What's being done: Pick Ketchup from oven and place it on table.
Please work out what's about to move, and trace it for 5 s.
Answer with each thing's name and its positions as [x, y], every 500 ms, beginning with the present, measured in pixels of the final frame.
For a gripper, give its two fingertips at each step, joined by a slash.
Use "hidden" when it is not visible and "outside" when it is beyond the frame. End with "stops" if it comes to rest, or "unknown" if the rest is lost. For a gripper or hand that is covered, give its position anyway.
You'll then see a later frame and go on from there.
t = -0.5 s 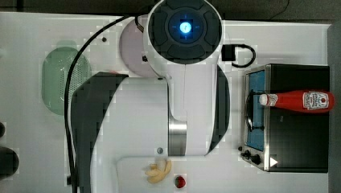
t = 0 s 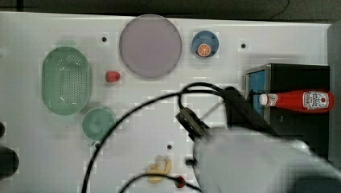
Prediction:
red ketchup bottle: [299, 101] [299, 101] [299, 101] [299, 101] [300, 101] [299, 103] [298, 105] [298, 100] [288, 72] hidden hidden
gripper: [218, 158]/[190, 125] [255, 138]/[233, 101] [300, 132]/[291, 100] [317, 123]/[311, 93] [302, 116]/[302, 89] [310, 120]/[311, 96] [314, 116]/[315, 95] [314, 113]/[311, 91] [282, 69]/[273, 41] [190, 79]/[174, 60] [180, 107]/[166, 94]

